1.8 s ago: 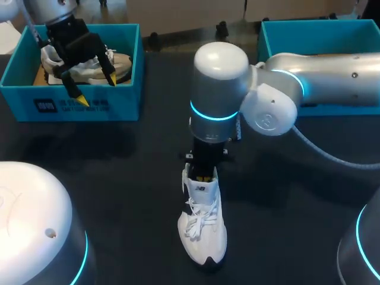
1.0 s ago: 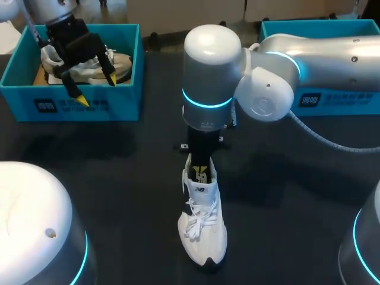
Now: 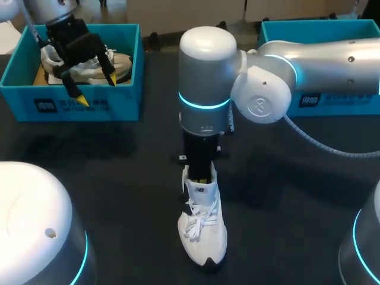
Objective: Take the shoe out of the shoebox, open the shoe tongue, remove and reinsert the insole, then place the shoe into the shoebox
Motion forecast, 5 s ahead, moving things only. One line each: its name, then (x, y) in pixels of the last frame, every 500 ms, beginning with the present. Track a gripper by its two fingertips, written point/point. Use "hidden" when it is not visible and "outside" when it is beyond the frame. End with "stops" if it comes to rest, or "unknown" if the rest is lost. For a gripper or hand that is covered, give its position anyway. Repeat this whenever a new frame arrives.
robot's right gripper: (197, 185)/(198, 185) (196, 186)/(210, 185) (183, 191)/(216, 189) (181, 192)/(215, 190) (180, 196)/(214, 195) (180, 206)/(217, 206) (187, 213)/(215, 213) (196, 207)/(207, 207) (199, 195)/(206, 195) (201, 189)/(211, 188) (199, 183)/(208, 181)

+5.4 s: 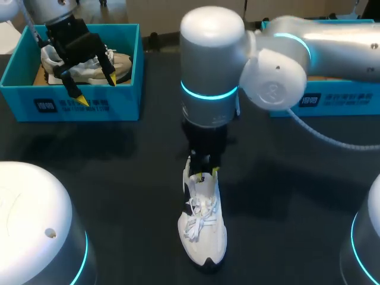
white sneaker: (202, 212) (202, 212) (202, 212) (202, 212) (202, 212) (202, 212) (202, 212) (208, 210) (218, 199) (231, 177) (240, 157)
robot's right gripper: (200, 177)/(209, 174) (198, 166)/(213, 153) (206, 174)/(214, 150) (201, 162)/(203, 135) (202, 160)/(200, 133) (201, 162)/(195, 137) (202, 166)/(196, 143) (201, 166)/(198, 151) (203, 158)/(203, 154) (220, 126)/(220, 122) (227, 105)/(227, 101)

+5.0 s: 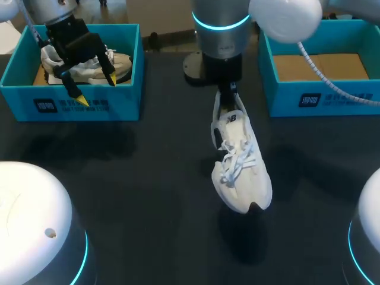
white sneaker: (240, 157) (252, 152) (304, 116) (338, 88) (341, 77) (363, 47) (360, 45) (353, 48) (346, 40) (337, 26) (331, 23)
robot's right gripper: (227, 105)/(227, 101) (242, 98)/(241, 94) (277, 61)/(275, 57) (309, 38)/(307, 35) (314, 33)/(313, 30) (341, 12)/(339, 9) (343, 14)/(342, 11) (363, 20)/(364, 17) (365, 14)/(367, 12) (374, 13)/(377, 12) outside

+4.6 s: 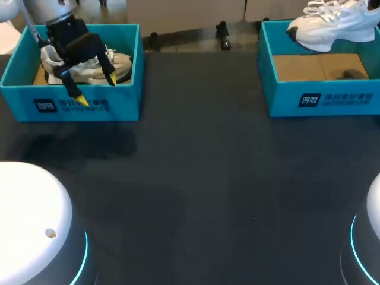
white sneaker: (335, 23) (330, 23) (330, 25) (331, 35) (332, 45) (333, 51) (333, 56) (334, 60) (333, 65) (331, 70) (330, 74)
robot's right gripper: (377, 16)/outside (379, 25)/outside outside (375, 45)/(379, 45) outside outside outside outside outside (377, 71)/outside (374, 77)/(378, 77)

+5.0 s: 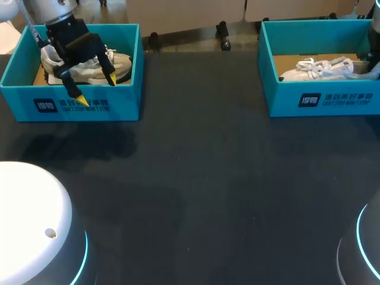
robot's left gripper: (112, 86)/(88, 104) (112, 86)/(88, 104) (112, 86)/(88, 104) (112, 86)/(88, 104) (112, 86)/(88, 104) (112, 86)/(88, 104) (112, 86)/(88, 104) (112, 86)/(88, 104) (94, 56)/(67, 73) (72, 38)/(41, 44) (71, 35)/(41, 38)
robot's right gripper: (374, 77)/(378, 77) (371, 81)/(375, 81) (371, 81)/(375, 81) (365, 80)/outside (361, 70)/outside (362, 56)/outside (357, 54)/outside (361, 55)/outside stops

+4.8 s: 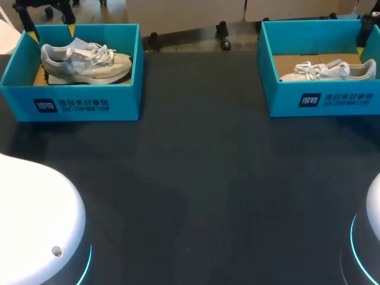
robot's left gripper: (71, 35)/(40, 41) (69, 39)/(40, 41) (65, 36)/(37, 36) (64, 39)/(37, 38) (61, 46)/(35, 44) (60, 53)/(35, 51) (62, 59)/(40, 57) (60, 63)/(38, 62) (59, 68)/(41, 67) (52, 70)/(43, 69) (49, 68)/(44, 68)

